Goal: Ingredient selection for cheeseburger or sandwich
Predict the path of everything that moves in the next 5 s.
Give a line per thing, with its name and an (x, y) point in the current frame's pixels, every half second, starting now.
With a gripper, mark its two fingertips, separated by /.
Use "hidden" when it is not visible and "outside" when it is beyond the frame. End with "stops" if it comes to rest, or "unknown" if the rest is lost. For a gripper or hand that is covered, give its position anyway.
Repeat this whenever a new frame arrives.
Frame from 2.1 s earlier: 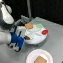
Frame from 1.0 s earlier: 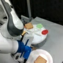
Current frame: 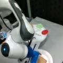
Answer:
brown burger patty: (39, 53) (38, 55) (38, 57) (39, 58) (39, 59) (40, 60) (41, 60) (42, 59) (43, 57) stops
gripper: (37, 53)/(38, 53) (37, 55)/(37, 55) (37, 57)/(37, 57) (39, 59)/(39, 59) (39, 59)/(39, 59) (39, 60)/(40, 59) (40, 60)/(40, 59) (40, 60)/(40, 60) (39, 62)/(41, 57) outside/(42, 56) outside/(41, 56)

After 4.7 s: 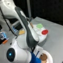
gripper: outside/(42, 56) (34, 62)/(40, 54) (33, 49)/(40, 42) (31, 38)/(38, 33) (33, 32)/(39, 27) (33, 31)/(38, 26) (32, 32)/(37, 27) (30, 32)/(35, 27) (30, 33)/(35, 28) (30, 34)/(35, 29) (30, 35)/(35, 31)

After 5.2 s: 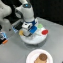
yellow cheese slice: (22, 33) (22, 33) (22, 33) (23, 36) (26, 40) (28, 40) stops
bread slice: hidden hidden hidden (25, 28) (22, 32) (22, 33) stops
green lettuce leaf: (39, 26) (39, 26) (39, 26) (37, 25) hidden (28, 27) (28, 27) (28, 27) hidden hidden hidden
red tomato slice: (45, 32) (45, 32) (45, 32) (43, 29) (40, 26) (38, 26) stops
gripper: (30, 36)/(35, 31) (30, 36)/(35, 31) (31, 35)/(35, 31) (32, 36)/(33, 31) (34, 36)/(32, 31) (35, 36)/(32, 32) (35, 36)/(32, 32) (34, 33)/(33, 28) (32, 30)/(33, 25) (29, 30)/(33, 25) (24, 35)/(30, 29)

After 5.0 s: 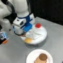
gripper: (24, 35)/(30, 29) (21, 40)/(27, 34) (21, 43)/(27, 36) (23, 44)/(28, 36) (24, 44)/(29, 36) (24, 45)/(27, 37) (24, 45)/(27, 37) (25, 44)/(28, 36) (26, 44)/(28, 36) stops

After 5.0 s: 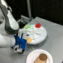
yellow cheese slice: (28, 40) (28, 40) (28, 40) (29, 40) (30, 40) (30, 40) (31, 42) (31, 44) (34, 47) (37, 48) hidden
red tomato slice: (38, 26) (38, 26) (38, 25) (37, 26) (37, 27) (37, 27) (37, 27) (37, 27) (37, 27) (37, 27) hidden
gripper: (26, 44)/(28, 36) (26, 43)/(28, 35) (26, 43)/(27, 39) (27, 40)/(27, 40) (28, 40)/(28, 40) (28, 40)/(28, 40) (28, 40)/(28, 40) (28, 42)/(28, 42) (31, 46)/(31, 45) (38, 49)/(38, 48) (42, 53)/(42, 53)

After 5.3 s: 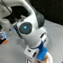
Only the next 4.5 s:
gripper: (41, 54)/(42, 53) (42, 54)/(42, 54) (41, 56)/(42, 55) (40, 57)/(40, 56) (40, 57)/(40, 56) (40, 56)/(40, 56) (40, 57)/(40, 57) (39, 62)/(41, 57) outside/(42, 55) (38, 62)/(42, 53)

